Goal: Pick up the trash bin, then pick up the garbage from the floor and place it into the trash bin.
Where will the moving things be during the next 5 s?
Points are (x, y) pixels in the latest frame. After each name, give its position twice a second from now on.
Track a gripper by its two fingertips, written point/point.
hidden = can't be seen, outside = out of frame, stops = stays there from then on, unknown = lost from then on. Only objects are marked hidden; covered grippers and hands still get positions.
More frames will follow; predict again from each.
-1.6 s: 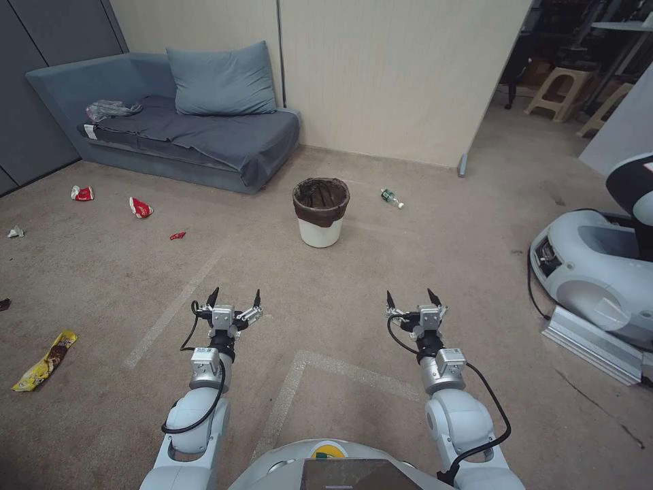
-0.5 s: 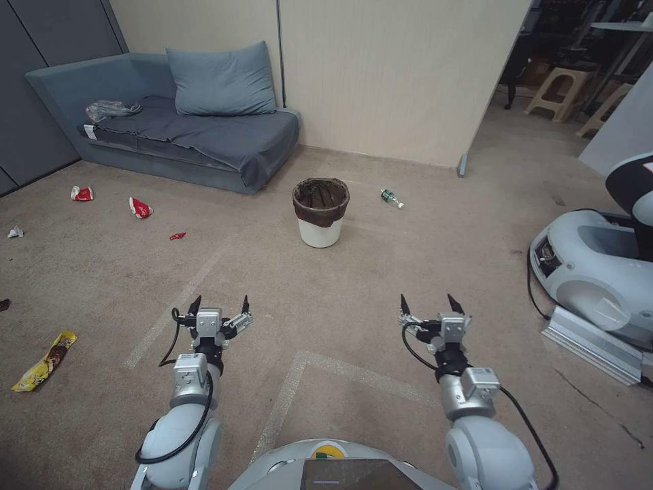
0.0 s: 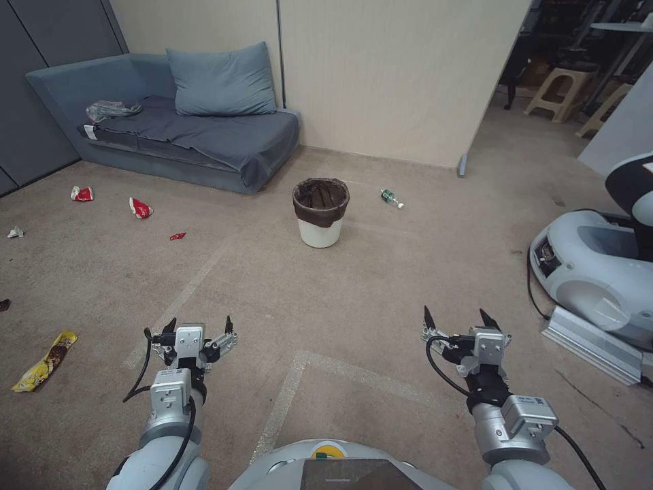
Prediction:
white trash bin with dark liner: (320, 211) (320, 212) (320, 213) (321, 222) (322, 236) (324, 251) (324, 266) (324, 285) (325, 306) (327, 317) (328, 320)
plastic bottle with green label: (392, 198) (392, 199) (392, 200) (394, 207) (399, 217) (405, 229) (410, 239) (414, 252) (419, 266) (423, 274) (423, 276)
robot's left gripper: (178, 319)/(230, 315) (180, 319)/(232, 316) (181, 317)/(233, 314) (183, 315)/(234, 313) (184, 315)/(235, 313) (186, 315)/(237, 313) (186, 315)/(237, 312) (188, 315)/(239, 313) (191, 314)/(241, 312) (192, 313)/(243, 312) (215, 291)/(263, 294)
robot's right gripper: (481, 312)/(428, 308) (484, 303)/(429, 300) (484, 296)/(428, 295) (484, 295)/(428, 293) (484, 294)/(428, 293) (483, 294)/(427, 293) (483, 293)/(427, 293) (482, 293)/(427, 292) (482, 293)/(426, 292) (482, 289)/(425, 290) (478, 284)/(421, 288)

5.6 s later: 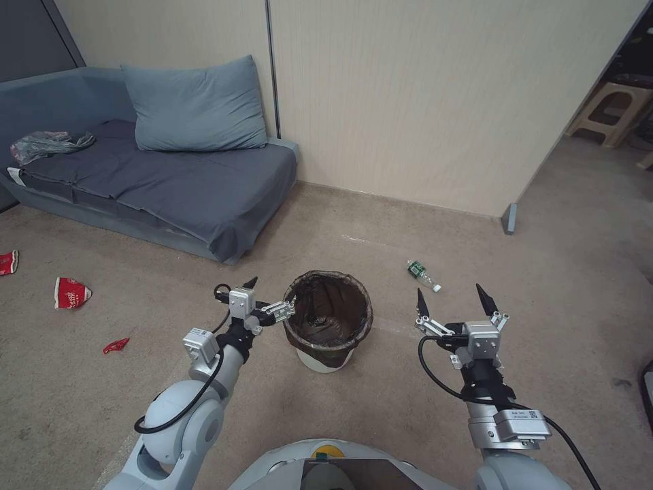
white trash bin with dark liner: (328, 320) (328, 320) (328, 320) (328, 320) (331, 322) (333, 327) (330, 324) (324, 318) (322, 316) (319, 314) (316, 312)
plastic bottle with green label: (423, 276) (423, 276) (423, 276) (423, 276) (425, 276) (426, 277) (425, 277) (423, 276) (425, 281) (427, 286) (428, 291)
robot's left gripper: (259, 277)/(298, 283) (270, 287)/(304, 291) (273, 295)/(306, 297) (276, 303)/(303, 302) (297, 316)/(310, 315) (304, 322)/(306, 322) (297, 322)/(299, 322) (284, 295)/(285, 295) (270, 284)/(271, 284) stops
robot's right gripper: (477, 288)/(421, 291) (478, 288)/(422, 291) (477, 287)/(422, 290) (475, 287)/(420, 291) (474, 287)/(418, 292) (490, 289)/(432, 288) (491, 282)/(430, 283) (485, 283)/(426, 285) (486, 285)/(428, 286) stops

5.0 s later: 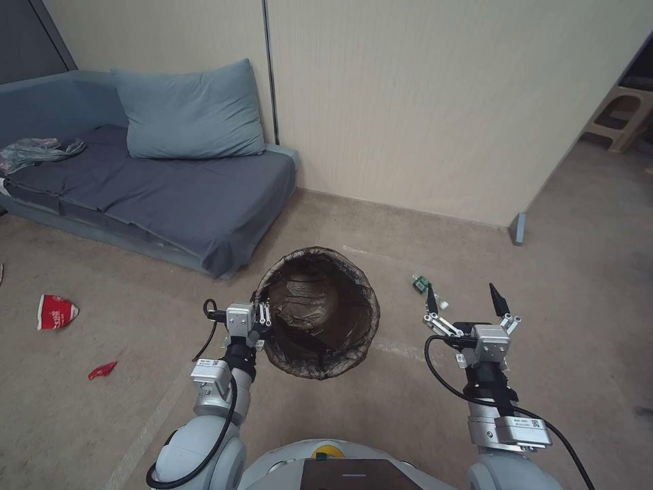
plastic bottle with green label: (428, 291) hidden hidden (447, 336) (447, 336) (447, 336) (447, 336) (446, 335) (442, 334) (437, 334) (435, 320)
robot's right gripper: (491, 287)/(432, 287) (484, 285)/(426, 287) (488, 284)/(430, 286) (496, 286)/(448, 287) (470, 300)/(435, 310) (459, 319)/(430, 334) (464, 320)/(437, 335) (475, 325)/(447, 335) (454, 340)/(432, 345) (443, 343)/(434, 344) (446, 337)/(437, 338)

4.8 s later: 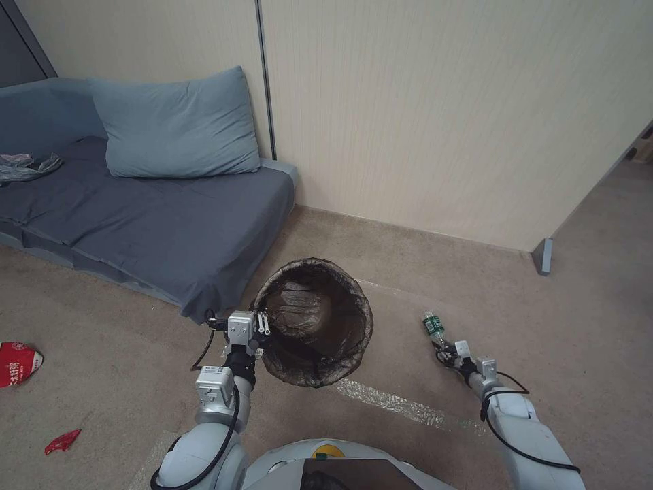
white trash bin with dark liner: (312, 323) (315, 326) (326, 334) (336, 341) (334, 336) (334, 333) (332, 332) (319, 330) (310, 328) (306, 324) (306, 324)
plastic bottle with green label: (438, 334) (431, 300) (396, 266) (343, 276) (333, 302) (332, 307) hidden (307, 347) (304, 348) stops
robot's left gripper: (265, 294)/(267, 294) (269, 296)/(271, 296) (281, 307)/(282, 307) (291, 310)/(293, 310) (288, 304)/(289, 304) (289, 302)/(290, 302) (288, 303)/(289, 303) (276, 302)/(277, 302) (264, 302)/(265, 302) (256, 298)/(257, 298) (258, 298)/(260, 298)
robot's right gripper: (444, 342)/(436, 343) (440, 309)/(431, 310) (403, 257)/(393, 263) (345, 285)/(336, 295) (335, 308)/(327, 317) (339, 310)/(318, 331) (344, 305)/(315, 337) (390, 276)/(352, 299) (463, 278)/(411, 280) (458, 309)/(409, 308) (458, 306)/(408, 305)

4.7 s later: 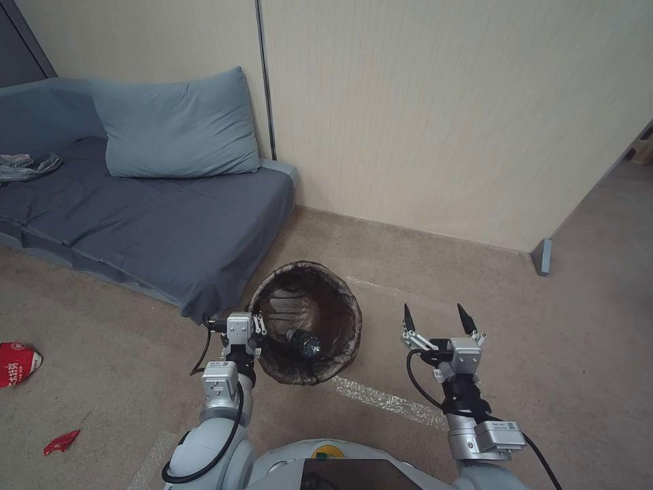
robot's right gripper: (457, 310)/(407, 309) (459, 304)/(408, 303) (459, 300)/(409, 300) (459, 297)/(409, 297) (456, 296)/(406, 297) stops

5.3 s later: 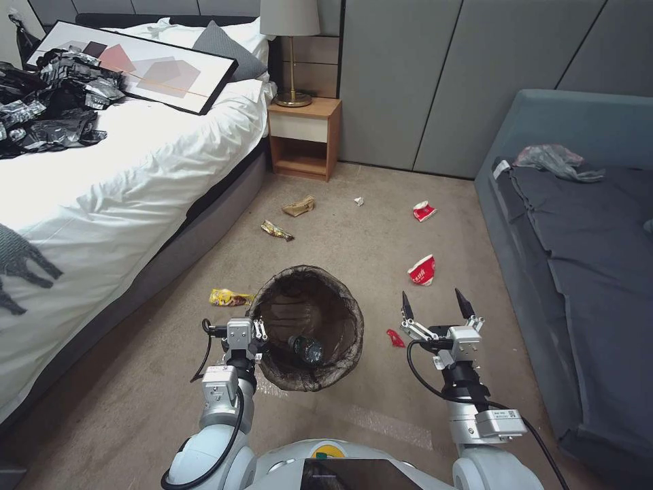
robot's right gripper: (456, 292)/(406, 294) (456, 292)/(406, 294) (456, 292)/(406, 294) (456, 292)/(406, 294) (456, 292)/(406, 294) (456, 292)/(406, 294) (466, 286)/(415, 287) (471, 270)/(422, 271) (443, 288)/(402, 291) (431, 306)/(395, 311) (425, 317)/(392, 322)

